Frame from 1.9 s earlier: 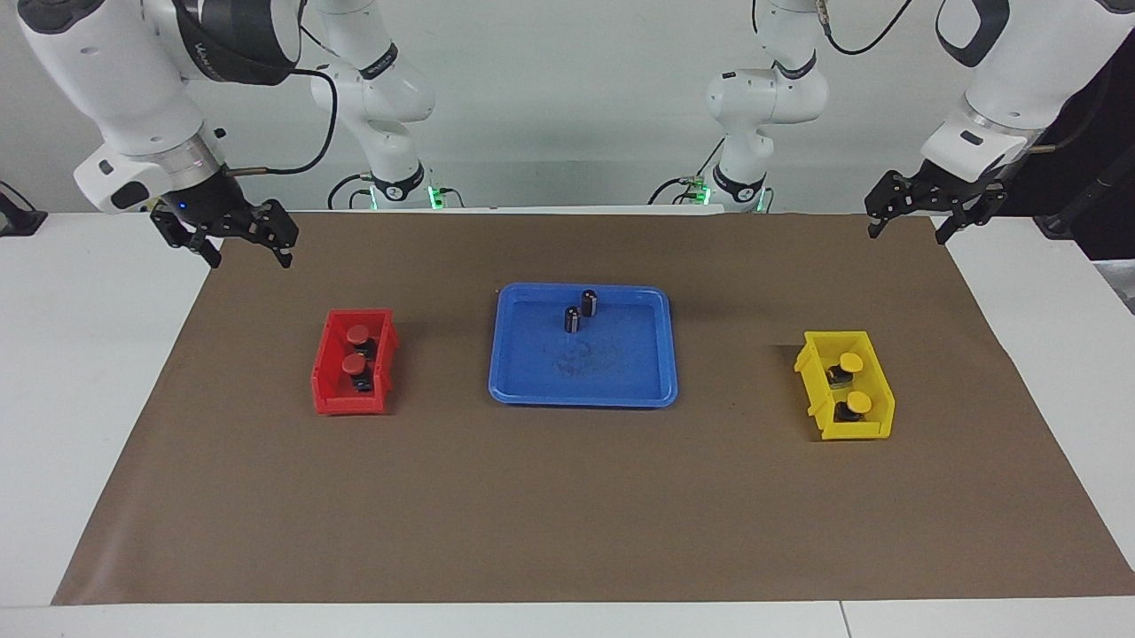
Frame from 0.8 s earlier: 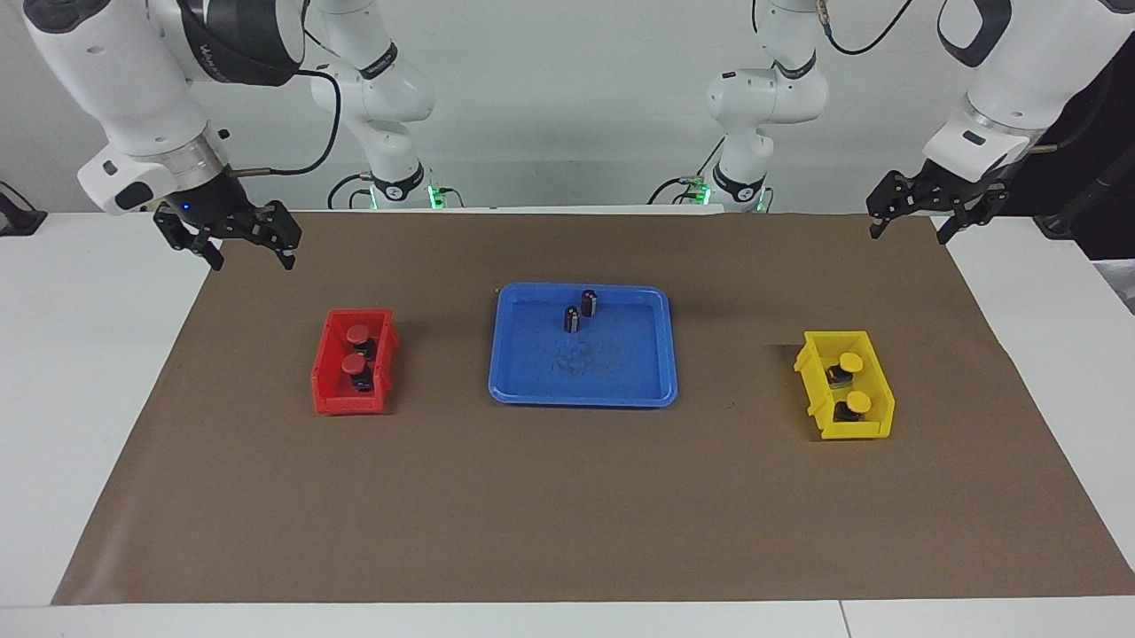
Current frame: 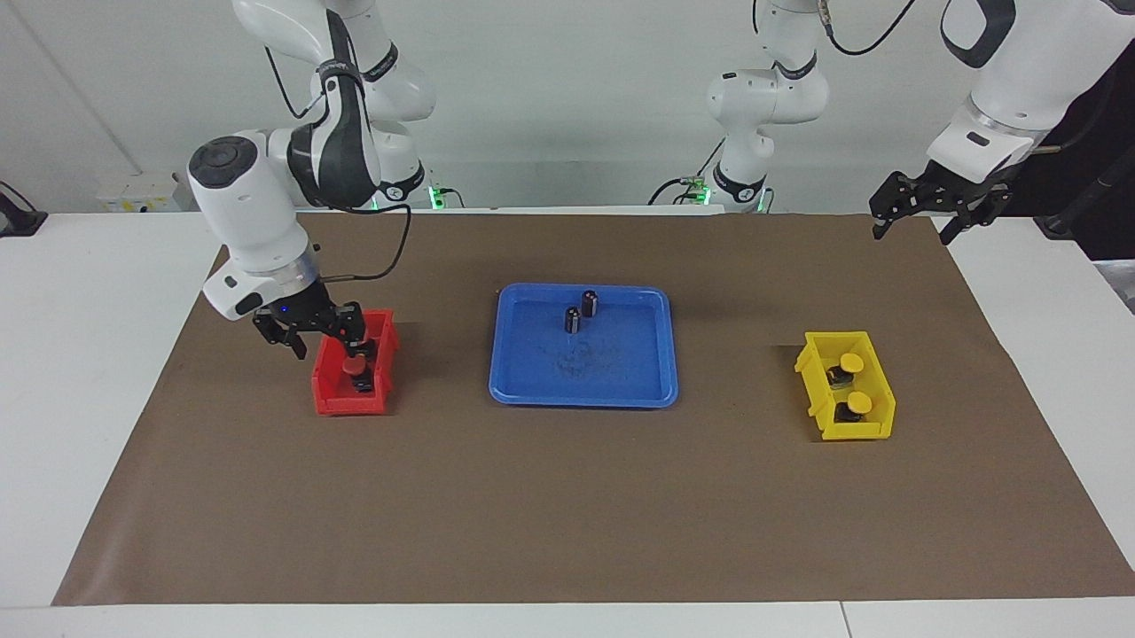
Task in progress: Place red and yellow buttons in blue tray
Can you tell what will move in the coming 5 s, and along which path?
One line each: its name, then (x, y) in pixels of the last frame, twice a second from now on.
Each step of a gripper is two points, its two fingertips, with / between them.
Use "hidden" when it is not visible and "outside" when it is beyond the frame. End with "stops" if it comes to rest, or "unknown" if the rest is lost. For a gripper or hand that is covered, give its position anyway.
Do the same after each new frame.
red push button: (357, 372) (357, 372) (357, 372) (357, 372) (357, 372) (350, 364) (370, 347) (503, 345) (563, 355) stops
yellow push button: (853, 408) (853, 408) (853, 408) (853, 408) (853, 408) (853, 408) (853, 408) (853, 408) (860, 392) (740, 360) (651, 345)
robot's left gripper: (881, 235)/(944, 239) (886, 235)/(948, 239) (886, 235)/(948, 239) (882, 257)/(944, 259) (851, 372)/(894, 373) (846, 399)/(883, 399) (844, 406)/(881, 406) (843, 410)/(879, 410) (862, 402)/(884, 402) (745, 354)/(768, 351) (607, 339)/(628, 336)
robot's right gripper: (309, 358)/(355, 357) (327, 365)/(362, 364) (331, 366)/(364, 365) (334, 367)/(365, 366) (338, 368)/(364, 368) (334, 362)/(357, 360) (337, 337)/(363, 336) (503, 338)/(527, 339) (554, 352)/(576, 354) (547, 354)/(588, 357) (392, 340)/(442, 344)

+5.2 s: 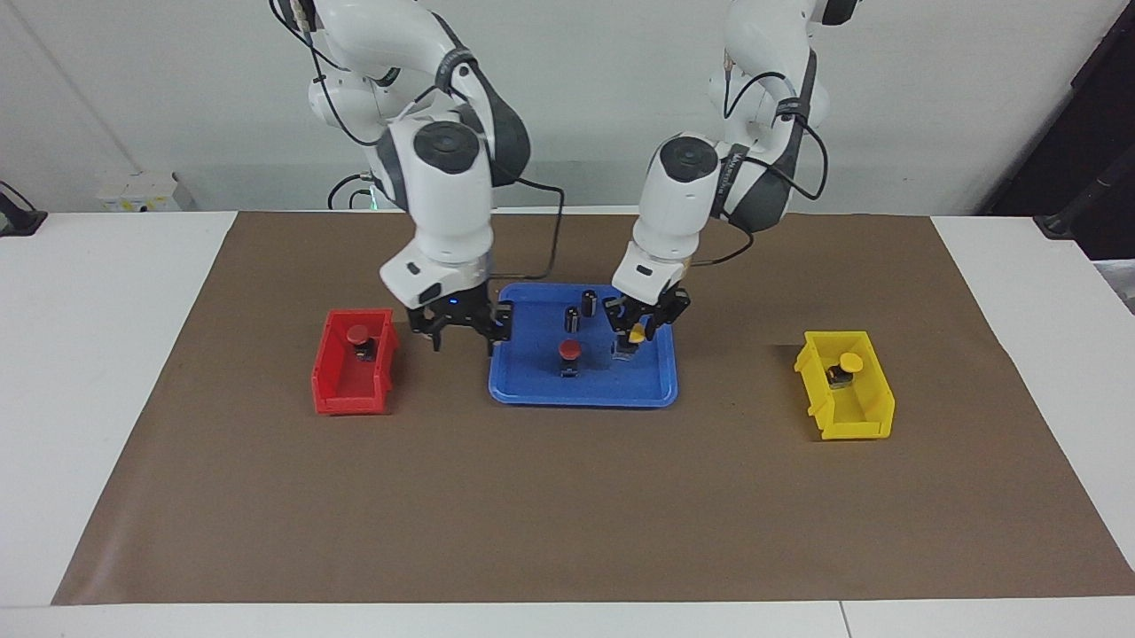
red push button: (360, 342) (360, 342) (360, 342) (360, 342) (359, 341) (368, 337) (434, 331) (517, 350) stops
yellow push button: (844, 369) (844, 369) (844, 369) (844, 369) (844, 369) (844, 369) (844, 369) (845, 368) (851, 361) (768, 336) (651, 338)
robot's left gripper: (603, 341)/(623, 338) (611, 349)/(632, 345) (612, 346)/(655, 336) (801, 351)/(852, 343) (832, 360)/(882, 359) (836, 363)/(880, 364) (832, 366)/(873, 366) (828, 367)/(866, 367) (849, 358)/(871, 358) (733, 331)/(755, 330) (637, 339)/(658, 338)
robot's right gripper: (350, 330)/(400, 331) (327, 327)/(370, 324) (333, 333)/(372, 330) (335, 338)/(366, 335) (340, 342)/(371, 339) (340, 336)/(363, 334) (426, 329)/(451, 329) (507, 352)/(530, 352) (509, 355)/(534, 355) (418, 343)/(473, 352) (265, 270)/(329, 282)

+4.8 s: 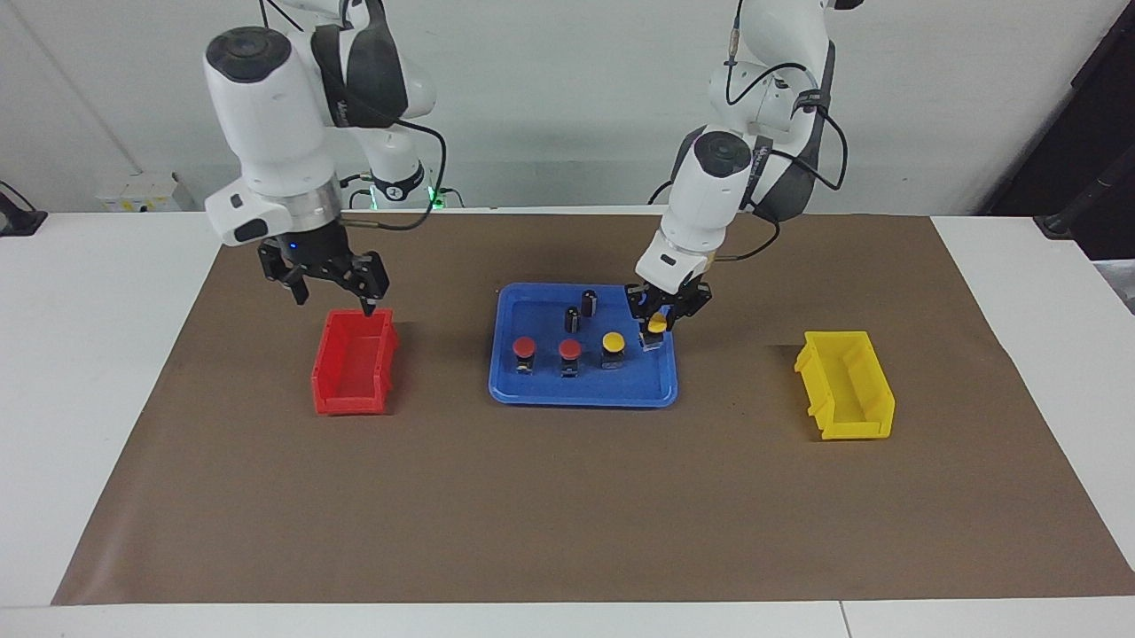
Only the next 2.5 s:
robot's left gripper: (644, 330)/(665, 329) (638, 350)/(658, 349) (635, 349)/(672, 346) (685, 307)/(737, 304) (711, 314)/(763, 312) unknown
robot's right gripper: (306, 302)/(368, 313) (220, 229)/(285, 239) stops

